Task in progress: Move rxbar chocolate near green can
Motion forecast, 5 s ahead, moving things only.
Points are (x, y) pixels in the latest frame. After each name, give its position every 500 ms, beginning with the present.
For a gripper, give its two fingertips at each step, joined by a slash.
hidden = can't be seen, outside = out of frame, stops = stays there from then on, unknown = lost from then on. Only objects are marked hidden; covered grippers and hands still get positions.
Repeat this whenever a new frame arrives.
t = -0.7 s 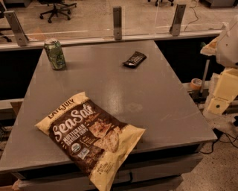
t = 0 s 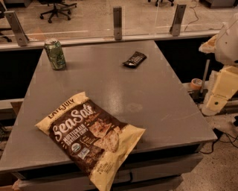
robot gripper with yellow fingers: (208, 114)/(204, 110) (181, 93)/(178, 89) (155, 82)/(153, 78) (151, 82)/(150, 77) (139, 75)/(139, 71) (131, 69)/(130, 65) (126, 67)/(127, 62) (124, 65)/(125, 60) (125, 63)/(126, 59) (127, 61)/(127, 58) (129, 57)/(129, 54)

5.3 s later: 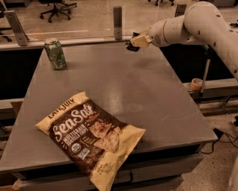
black RXBAR chocolate bar: (135, 42) (127, 45) (109, 51) (94, 55) (83, 59) (76, 62) (74, 66) (73, 69) stops
robot gripper with yellow fingers: (130, 43)/(131, 40) (123, 45)/(124, 42) (105, 51)/(105, 48) (89, 55)/(90, 52) (79, 59)/(80, 56) (71, 62)/(73, 58) (67, 64)/(71, 57) (65, 67)/(69, 58) (67, 69)/(69, 63) (87, 52)/(88, 48) (117, 31)/(118, 27)

